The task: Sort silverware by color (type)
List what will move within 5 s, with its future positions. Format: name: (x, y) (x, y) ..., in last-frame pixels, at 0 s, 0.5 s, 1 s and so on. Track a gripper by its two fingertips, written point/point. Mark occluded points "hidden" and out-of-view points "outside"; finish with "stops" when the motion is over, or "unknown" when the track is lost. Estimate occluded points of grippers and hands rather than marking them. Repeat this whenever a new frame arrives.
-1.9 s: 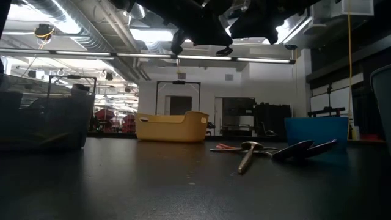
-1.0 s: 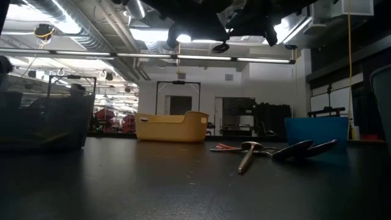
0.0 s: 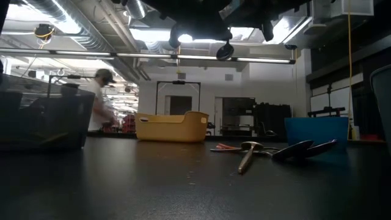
silver spoon: (228, 42) (235, 48) (283, 66) (295, 84) (306, 101) (317, 119) hidden hidden hidden hidden hidden
left gripper: (232, 37)/(227, 40) (233, 37)/(224, 41) (233, 37)/(225, 42) (233, 38)/(225, 43) (233, 38)/(224, 43) (233, 38)/(224, 43) (233, 38)/(224, 43) (240, 42)/(232, 48) (251, 64)/(243, 71) (256, 111)/(244, 116) (259, 141)/(243, 147)
right gripper: (224, 23)/(226, 26) (231, 29)/(233, 32) (274, 56)/(277, 59) (286, 78)/(289, 80) (297, 99)/(301, 101) (309, 121)/(312, 122) (307, 125)/(315, 126) stops

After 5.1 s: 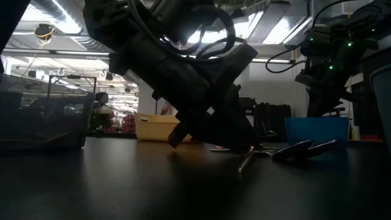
gold spoon: (249, 155) (249, 156) (246, 155) (242, 153) (239, 152) (236, 152) (227, 134) (196, 64) (94, 34) (73, 70) (52, 105)
black spoon: (269, 150) (269, 150) (266, 149) (262, 148) (259, 148) stops
pink-handled spoon: (277, 149) (277, 149) (273, 149) (270, 149) (266, 149) stops
pink-handled spoon: (283, 149) (283, 149) (278, 148) (273, 147) (269, 147) stops
left gripper: (260, 147)/(243, 152) (258, 147)/(247, 152) (253, 147)/(244, 151) (249, 147)/(242, 150) (246, 147)/(240, 149) (247, 146)/(241, 148) (245, 127)/(240, 129) (217, 61)/(212, 63) (121, 33)/(116, 35) (90, 68)/(86, 71) (60, 104)/(55, 106)

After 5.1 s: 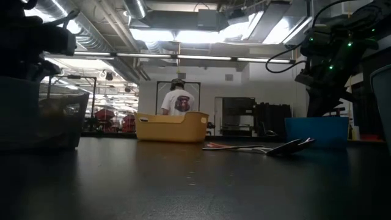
gold spoon: (48, 112) (43, 119) (39, 125) hidden hidden hidden hidden hidden hidden hidden hidden
left gripper: (54, 111)/(49, 114) (50, 117)/(43, 119) (49, 119)/(35, 122) (71, 82)/(61, 85) (93, 45)/(87, 47) (112, 37)/(106, 39) stops
right gripper: (307, 125)/(315, 126) (307, 125)/(315, 126) (307, 125)/(315, 126) (289, 95)/(296, 98) (272, 65)/(276, 70) (258, 63)/(260, 69) (253, 97)/(256, 100) (255, 128)/(260, 136) (250, 129)/(258, 138) (247, 130)/(257, 140) (248, 137)/(257, 144)

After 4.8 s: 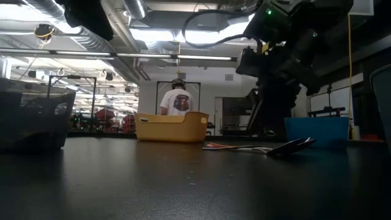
black spoon: (258, 148) (258, 148) (247, 132) (236, 116) (229, 101) (238, 91) (247, 80) (284, 42) (352, 19) hidden hidden
pink-handled spoon: (266, 149) (264, 149) (255, 134) (246, 120) (241, 112) (251, 130) (261, 148) (263, 152) stops
pink-handled spoon: (269, 147) (266, 148) (264, 148) (262, 149) (259, 149) (257, 149) stops
left gripper: (114, 38)/(108, 40) (114, 38)/(108, 40) (124, 45)/(119, 48) (134, 52)/(129, 55) (145, 58)/(140, 61) (156, 61)/(152, 65) (168, 65)/(164, 68) stops
right gripper: (247, 130)/(257, 140) (250, 147)/(257, 150) (243, 132)/(248, 136) (235, 118)/(240, 121) (231, 104)/(234, 108) (236, 92)/(240, 98) (242, 79)/(246, 88) (284, 53)/(288, 61) (342, 34)/(346, 42) outside outside

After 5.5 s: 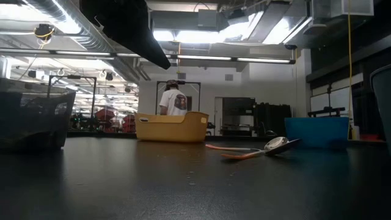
right gripper: outside outside outside outside outside outside (297, 35)/(302, 50) (264, 53)/(265, 70) (252, 111)/(258, 117) (253, 148)/(263, 152) (252, 151)/(260, 155)

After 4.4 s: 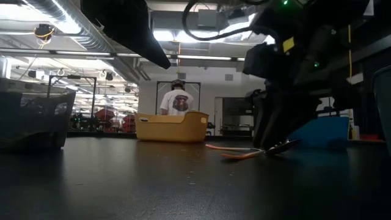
pink-handled spoon: (263, 152) (258, 152) (260, 150) (257, 143) (246, 128) (197, 73) (186, 71) (182, 106) (182, 113) (183, 117) hidden
pink-handled spoon: (254, 148) (255, 148) (258, 149) (262, 149) (266, 149) stops
left gripper: (170, 65)/(166, 69) (170, 65)/(166, 69) (170, 65)/(166, 69) (170, 65)/(166, 69) (170, 57)/(166, 61) (147, 23)/(142, 26) (138, 10)/(134, 13) stops
right gripper: (254, 147)/(263, 151) (252, 151)/(260, 155) (255, 151)/(259, 155) (246, 143)/(250, 146) (229, 126)/(233, 129) (178, 67)/(181, 71) (174, 65)/(177, 68) (171, 98)/(173, 101) (171, 106)/(173, 108) (173, 113)/(176, 116) (176, 118)/(180, 122)

